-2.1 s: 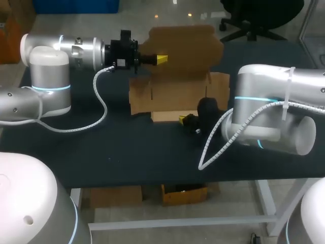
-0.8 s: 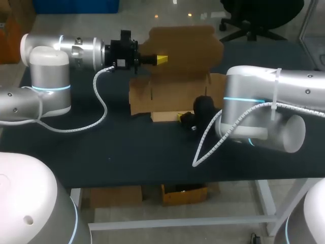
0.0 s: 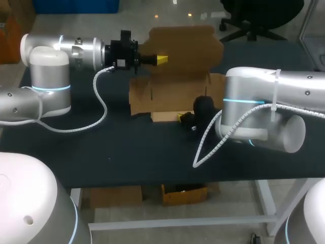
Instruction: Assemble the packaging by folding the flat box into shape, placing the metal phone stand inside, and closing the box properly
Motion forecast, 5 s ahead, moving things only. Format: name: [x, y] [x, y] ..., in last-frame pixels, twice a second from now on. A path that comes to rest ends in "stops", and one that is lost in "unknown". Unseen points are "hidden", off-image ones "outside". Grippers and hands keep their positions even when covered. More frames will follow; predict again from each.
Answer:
brown cardboard box: [179, 75] [178, 79] [179, 82] [180, 83] stops
robot's left gripper: [163, 57] [161, 64] [162, 70] [165, 74] [163, 76] [162, 77] stops

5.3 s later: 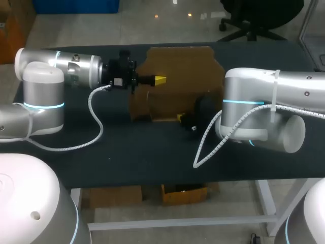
robot's right gripper: [182, 117] [182, 117] [181, 116] [187, 118] [202, 123] [222, 123] [235, 119] [238, 113] [237, 106] [232, 101] [227, 99]

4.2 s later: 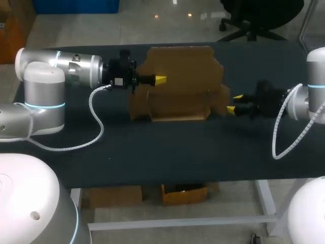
robot's right gripper: [235, 103] [229, 100] [226, 99] [223, 101] [222, 104] [220, 106] [217, 108] [215, 113] [214, 119] [221, 127] [222, 130]

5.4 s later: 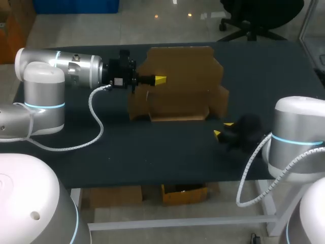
robot's right gripper: [224, 130] [228, 129] [234, 125] [236, 125] [236, 125] [236, 125] [236, 125] [236, 125] [238, 123] [245, 118] [238, 109]

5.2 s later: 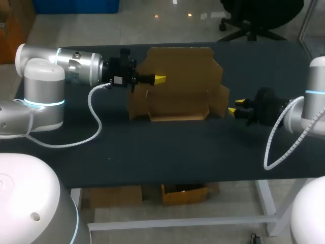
robot's right gripper: [236, 106] [231, 102] [228, 101] [225, 101] [223, 106] [221, 109] [216, 110] [212, 111] [210, 113] [211, 117] [218, 124]

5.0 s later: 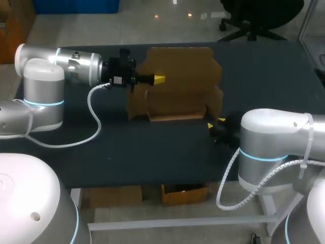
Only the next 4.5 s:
robot's right gripper: [218, 124] [221, 127] [230, 126] [235, 126] stops

